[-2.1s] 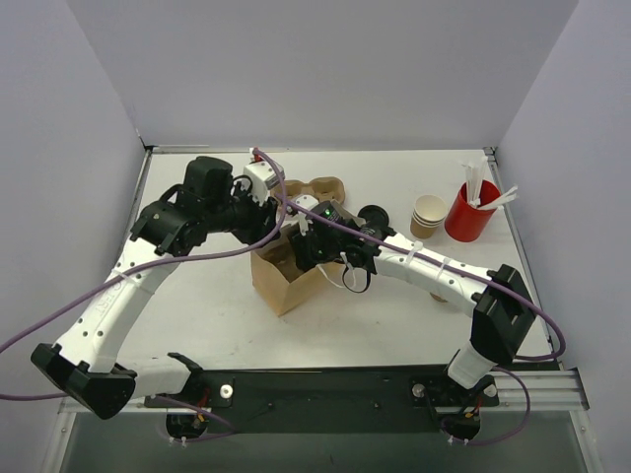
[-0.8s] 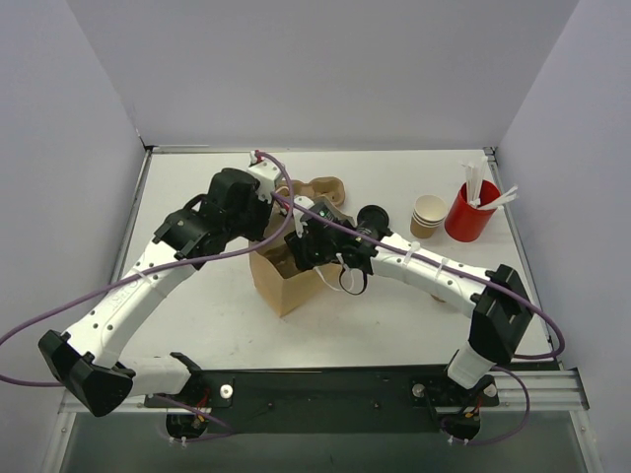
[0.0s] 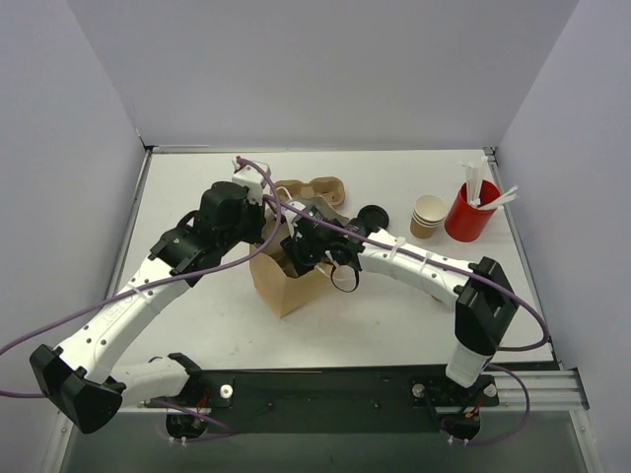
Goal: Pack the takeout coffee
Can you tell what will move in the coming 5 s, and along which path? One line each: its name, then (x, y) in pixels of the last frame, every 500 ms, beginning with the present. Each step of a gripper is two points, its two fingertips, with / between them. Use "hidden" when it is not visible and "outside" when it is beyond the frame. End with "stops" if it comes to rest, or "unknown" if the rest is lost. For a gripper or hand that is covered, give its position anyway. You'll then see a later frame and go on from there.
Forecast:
brown paper bag: (297, 258) (296, 256) (297, 253) (299, 249) (305, 250) (311, 253) (314, 256) stops
brown pulp cup carrier: (297, 262) (297, 262) (298, 260) (300, 259) hidden hidden (319, 268) (323, 268) stops
robot's left gripper: (264, 220)/(264, 220) (264, 219)/(264, 219) (266, 219)/(266, 219) (268, 217)/(268, 217) (272, 218)/(272, 218) (282, 228)/(282, 228) (285, 231)/(285, 231) (287, 234)/(287, 234) (287, 237)/(287, 237) stops
robot's right gripper: (298, 271)/(305, 265) (297, 275)/(305, 268) (298, 280)/(313, 267) (295, 278)/(316, 260) (293, 271)/(318, 253) (291, 245)/(319, 234) (287, 216)/(318, 208) (317, 188)/(354, 188) (345, 206)/(382, 208) (346, 226)/(381, 225) (341, 232)/(375, 230)

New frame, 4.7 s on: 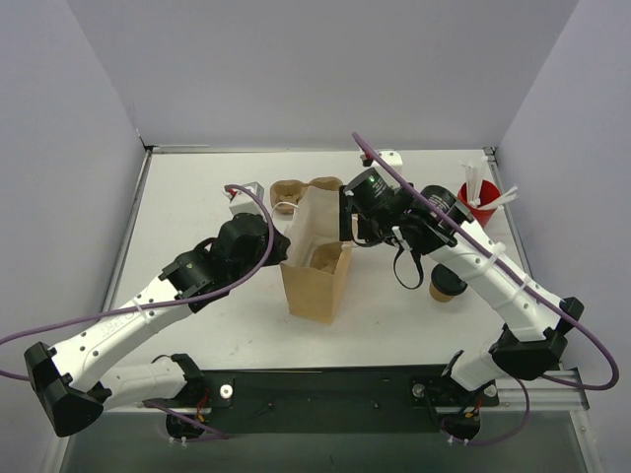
robot's left gripper: (287, 241)/(287, 241) (288, 241)/(288, 241) (292, 242)/(292, 242) (294, 243)/(294, 243) (292, 243)/(292, 243) (279, 225)/(295, 224) (284, 214)/(297, 215) (289, 225)/(300, 227) (297, 229)/(297, 229) stops
robot's right gripper: (346, 228)/(380, 227) (340, 233)/(374, 231) (348, 209)/(383, 209) (330, 230)/(354, 227) (345, 238)/(354, 237) (347, 236)/(347, 236) (347, 236)/(347, 236) (348, 235)/(348, 235) (349, 233)/(349, 233) (349, 232)/(349, 232) (345, 236)/(345, 236)

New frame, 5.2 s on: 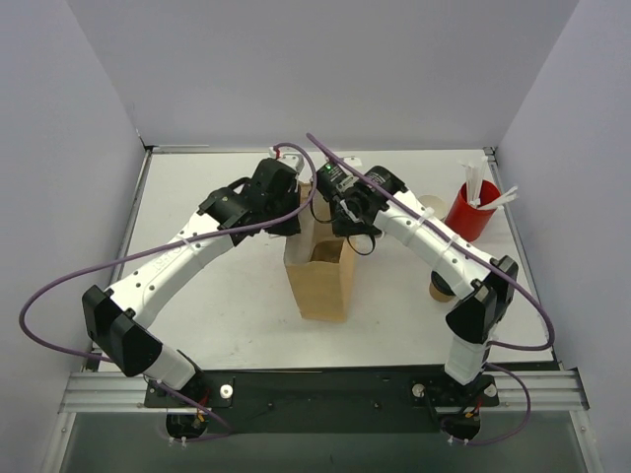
brown paper bag: (322, 255) (322, 257) (322, 259) (325, 261) (320, 262) (308, 258) (302, 257) (294, 259) (294, 262) stops
brown pulp cup carrier: (327, 263) (330, 267) (328, 268) (331, 272) (324, 272) (309, 266) (300, 262) (296, 264) (295, 267) stops
robot's left gripper: (297, 228)/(297, 228) (291, 226)/(291, 226) (292, 232)/(292, 232) (294, 232)/(294, 232) (300, 231)/(300, 231) (289, 230)/(289, 230) (276, 233)/(276, 233) (270, 235)/(270, 235) stops
robot's right gripper: (343, 233)/(344, 233) (337, 227)/(338, 227) (336, 232)/(347, 231) (336, 216)/(357, 216) (328, 226)/(353, 226) (329, 190)/(356, 192) (395, 230)/(424, 236) (440, 268)/(473, 283) (434, 270)/(465, 285) (435, 272)/(465, 287) (434, 270)/(460, 284)

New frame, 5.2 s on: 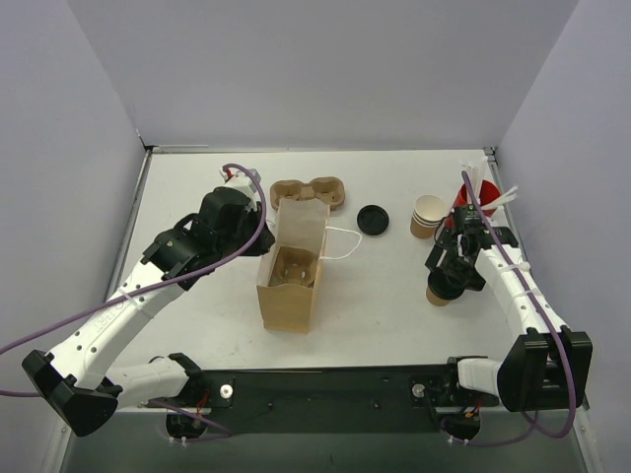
brown paper bag: (293, 266) (290, 266) (287, 267) (284, 266) (284, 266) (289, 261) (299, 252) (311, 251) (324, 249) (340, 250) (353, 254)
brown pulp cup carrier: (293, 271) (292, 271) (290, 272) (288, 272) (288, 272) (290, 267) (293, 259) (306, 258) (321, 255) (336, 256) (349, 261)
coffee cup with black lid: (445, 286) (444, 285) (444, 284) (437, 265) (432, 241) (419, 224) (400, 210) (378, 207) (362, 214) (357, 224) (357, 238)
robot's left gripper: (270, 238)/(274, 238) (268, 238)/(275, 238) (263, 237)/(275, 237) (256, 227)/(271, 229) (249, 232)/(264, 235) (263, 241)/(263, 241) (278, 223)/(278, 223) (298, 227)/(298, 227) (308, 218)/(308, 218) (323, 225)/(323, 225) (328, 232)/(328, 232)
robot's right gripper: (433, 271)/(460, 285) (434, 272)/(458, 285) (434, 270)/(458, 283) (428, 248)/(453, 260) (423, 224)/(449, 237) (416, 208)/(442, 220) (399, 191)/(423, 203) (377, 193)/(402, 205) (355, 198)/(379, 209) (345, 210)/(372, 218) (343, 226)/(372, 229)

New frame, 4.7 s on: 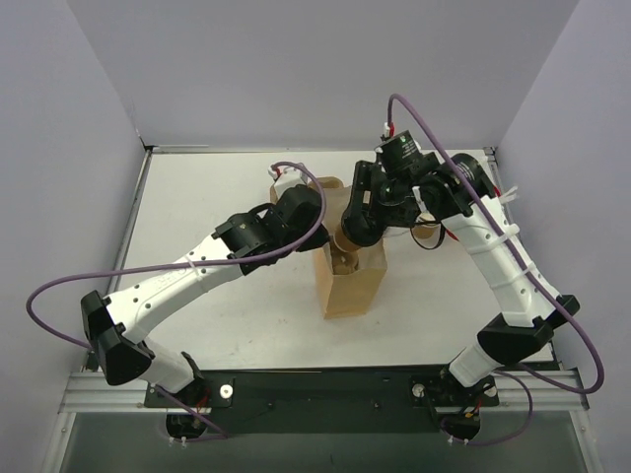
coffee cup with black lid: (358, 230) (356, 244) (355, 252) (355, 260) (355, 264) hidden hidden hidden hidden hidden hidden
robot's right gripper: (347, 216)/(375, 222) (339, 236)/(368, 236) (337, 246)/(366, 244) (338, 256)/(366, 253) (339, 265)/(366, 261) (339, 270)/(365, 266) (339, 276)/(365, 272) stops

